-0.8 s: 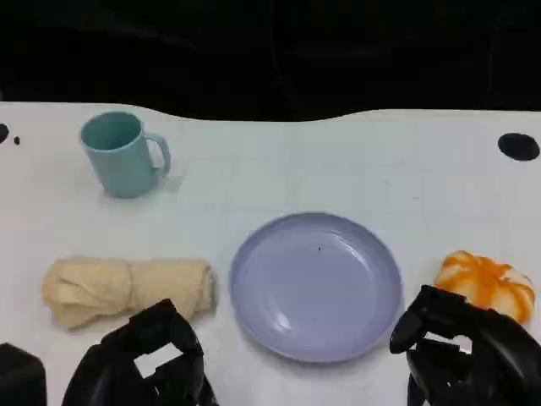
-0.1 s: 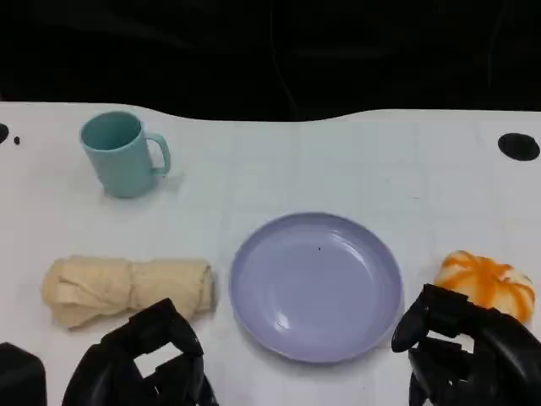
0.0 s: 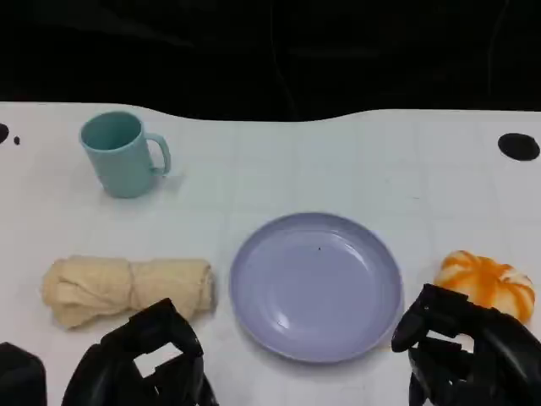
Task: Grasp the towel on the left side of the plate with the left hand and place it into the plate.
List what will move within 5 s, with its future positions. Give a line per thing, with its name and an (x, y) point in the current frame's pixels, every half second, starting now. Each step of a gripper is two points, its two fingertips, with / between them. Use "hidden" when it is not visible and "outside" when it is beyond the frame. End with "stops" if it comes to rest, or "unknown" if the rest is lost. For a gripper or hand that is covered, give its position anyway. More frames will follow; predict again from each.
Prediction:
rolled beige towel: (128, 290) (128, 290) (128, 290) (128, 290) (128, 290) (125, 289) (119, 288) (132, 265) (206, 241) (273, 245) (301, 269)
left black robot gripper: (216, 404)/(200, 354) (208, 357)/(202, 287) (179, 336)/(187, 240) (156, 325)/(177, 220) (144, 315)/(169, 234) (134, 310)/(160, 254) (135, 310)/(155, 257) (147, 290)/(162, 234) (218, 270)/(234, 211) (276, 273)/(299, 218) (297, 287)/(334, 223)

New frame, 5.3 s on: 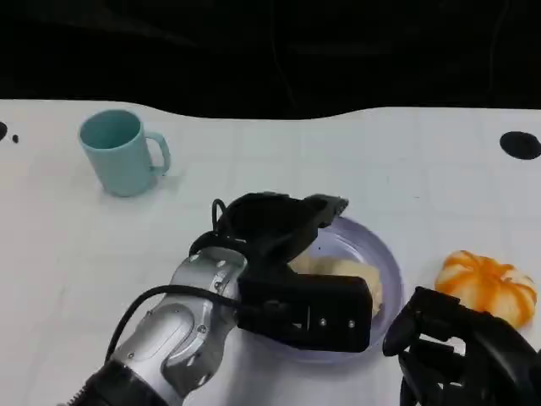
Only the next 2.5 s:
left black robot gripper: (295, 291)/(347, 203) (283, 280)/(331, 180) (244, 321)/(266, 244) (205, 363)/(201, 309) (216, 382)/(201, 328) (227, 402)/(201, 346)
right black robot gripper: (405, 404)/(387, 352) (402, 404)/(385, 350) (402, 404)/(385, 349) (402, 404)/(385, 348) (409, 404)/(393, 350) (416, 404)/(401, 351)

